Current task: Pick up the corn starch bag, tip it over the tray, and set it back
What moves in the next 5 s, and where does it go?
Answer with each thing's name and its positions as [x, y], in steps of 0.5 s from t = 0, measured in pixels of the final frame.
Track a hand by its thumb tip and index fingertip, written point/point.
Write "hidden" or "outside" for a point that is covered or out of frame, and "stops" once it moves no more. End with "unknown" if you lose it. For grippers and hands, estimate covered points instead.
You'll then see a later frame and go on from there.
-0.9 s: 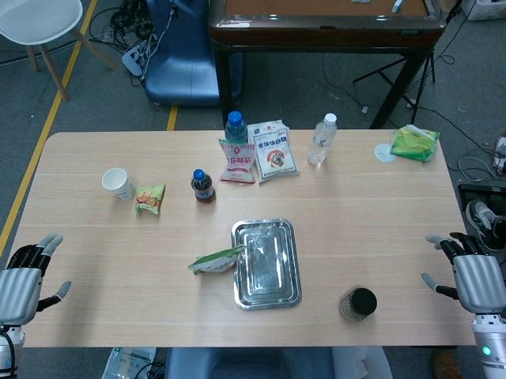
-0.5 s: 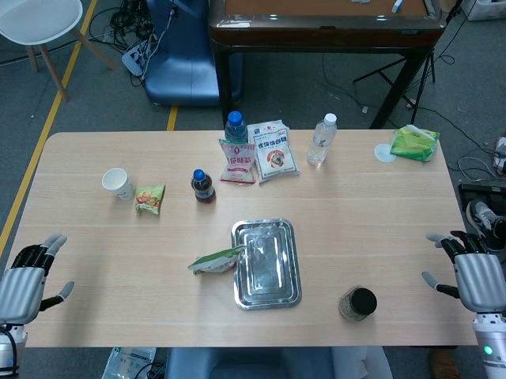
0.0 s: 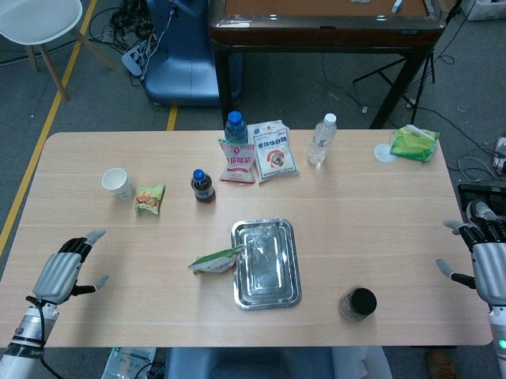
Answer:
green and white corn starch bag: [217, 261] [217, 261] [217, 261] [217, 261] [217, 261] [220, 260] [217, 255] [224, 261] [231, 270] [230, 271] [225, 271]
left robot hand: [108, 276]/[105, 230] [156, 278]/[157, 231] [188, 276]/[192, 231] [204, 276]/[210, 232] [214, 277]/[221, 238] [219, 276]/[225, 247] [220, 267]/[224, 249] [219, 270]/[229, 253] [226, 276]/[236, 260] [226, 277]/[239, 264] [225, 280]/[239, 267]
right robot hand: [437, 261]/[444, 223] [441, 264]/[448, 226] [446, 267]/[453, 230] [451, 269]/[459, 232] [454, 272]/[463, 233] [456, 272]/[466, 234] [455, 271]/[466, 232] [454, 272]/[463, 234] [458, 274]/[468, 237] [462, 276]/[473, 238] [464, 276]/[476, 239]

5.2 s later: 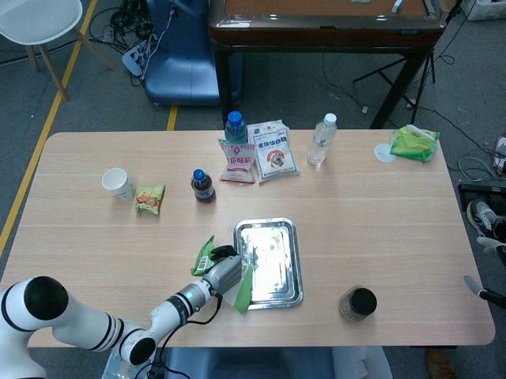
green and white corn starch bag: [224, 272] [226, 268] [227, 263] [222, 251] [218, 251] [223, 249] [223, 247] [220, 250] [216, 254] stops
left robot hand: [226, 282]/[240, 268] [229, 276]/[241, 262] [224, 270]/[235, 253] [216, 261]/[225, 242] [217, 261]/[223, 241] [224, 261]/[229, 240] [225, 256]/[229, 238] [222, 259]/[225, 238] [218, 266]/[225, 229] [208, 274]/[217, 228] [195, 276]/[207, 232]

